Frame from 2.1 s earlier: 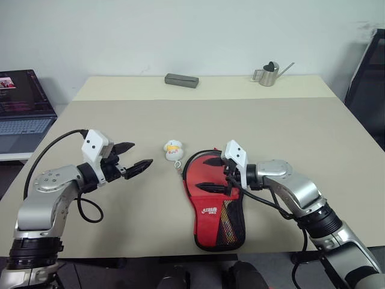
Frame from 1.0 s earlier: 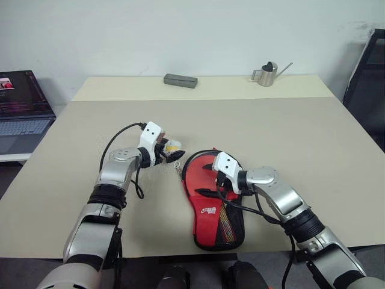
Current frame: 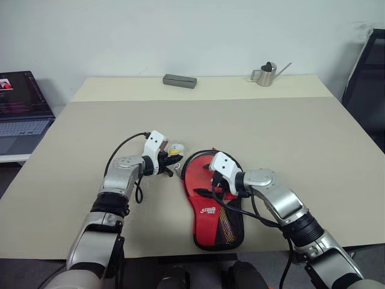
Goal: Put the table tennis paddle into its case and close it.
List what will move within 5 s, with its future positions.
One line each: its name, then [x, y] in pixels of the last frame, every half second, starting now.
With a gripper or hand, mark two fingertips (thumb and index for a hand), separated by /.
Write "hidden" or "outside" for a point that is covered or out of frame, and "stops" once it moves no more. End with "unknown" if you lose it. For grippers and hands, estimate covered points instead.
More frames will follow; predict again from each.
white and yellow toy zipper charm: [175, 152] [178, 145] [184, 144] [191, 145] [198, 142] [205, 138] [209, 132] hidden hidden [237, 151] [229, 147]
white handheld controller: hidden hidden hidden hidden hidden hidden [1, 122] [23, 125] [20, 158] [8, 173] hidden
left gripper: [177, 149]/[183, 157] [181, 142]/[186, 149] [185, 141]/[190, 148] [190, 142]/[196, 149] [196, 139]/[203, 145] [202, 135]/[209, 140] [206, 131]/[213, 135] [216, 131]/[223, 135] [229, 136]/[236, 140] [233, 148]/[240, 161] [221, 134]/[233, 144]
right gripper: [202, 167]/[193, 190] [203, 169]/[193, 191] [202, 169]/[191, 191] [203, 170]/[191, 191] [207, 171]/[194, 192] [212, 172]/[198, 193] [214, 176]/[197, 196] [217, 181]/[199, 199] [217, 181]/[199, 199] [215, 182]/[197, 199] [211, 178]/[193, 196]
human hand on the left: outside outside outside outside outside outside outside [32, 104]/[15, 137] [37, 140]/[49, 154] [19, 154]/[40, 169] outside

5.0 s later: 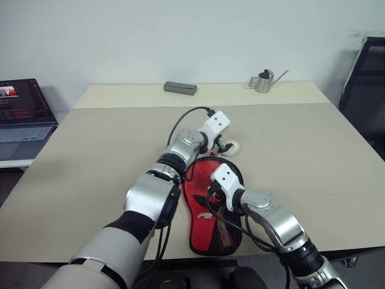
white and yellow toy zipper charm: [229, 147] [230, 148] [233, 148] [234, 148] [235, 148] [235, 148] [233, 147] [235, 145] [256, 151] [268, 171] [278, 195]
red and black paddle case: [214, 206] [214, 206] [216, 206] [218, 206] [218, 206] [218, 206] [218, 207] [218, 207] [219, 207] [220, 207] [225, 207]
left gripper: [221, 134]/[233, 144] [180, 128]/[192, 145] [196, 148]/[205, 168] [214, 160]/[221, 183] [226, 167]/[231, 191] [226, 166]/[231, 190] [224, 167]/[230, 191] [224, 167]/[230, 191] [225, 167]/[232, 191] [227, 168]/[233, 191] [231, 168]/[237, 192]
right gripper: [211, 178]/[193, 196] [218, 169]/[202, 187] [238, 161]/[223, 176] [257, 152]/[243, 167] [265, 140]/[250, 153] [247, 131]/[232, 138] [234, 139]/[223, 149] [233, 140]/[229, 145] [256, 144]/[251, 151] [267, 165]/[263, 172] [278, 188]/[274, 196]

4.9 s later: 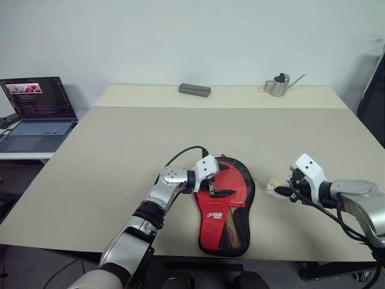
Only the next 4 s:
white and yellow toy zipper charm: [278, 188] [280, 220] [287, 246] [283, 274] [276, 286] [258, 281] [250, 278] [238, 275] [235, 276]
red and black paddle case: [224, 207] [227, 208] [230, 210] [232, 211] [232, 212] [232, 211] [232, 212] [225, 208] [223, 208]
left gripper: [230, 168]/[236, 192] [234, 170]/[240, 193] [238, 170]/[243, 194] [239, 172]/[245, 195] [240, 172]/[246, 196] [239, 171]/[245, 195] [241, 172]/[246, 196] [213, 160]/[228, 184] [153, 140]/[173, 157]
right gripper: [277, 182]/[274, 190] [279, 212]/[277, 222] [285, 238]/[283, 252] [283, 267]/[282, 282] [276, 277]/[276, 288] [273, 251]/[279, 277] [271, 168]/[267, 185] [264, 156]/[259, 169] [274, 138]/[268, 147]

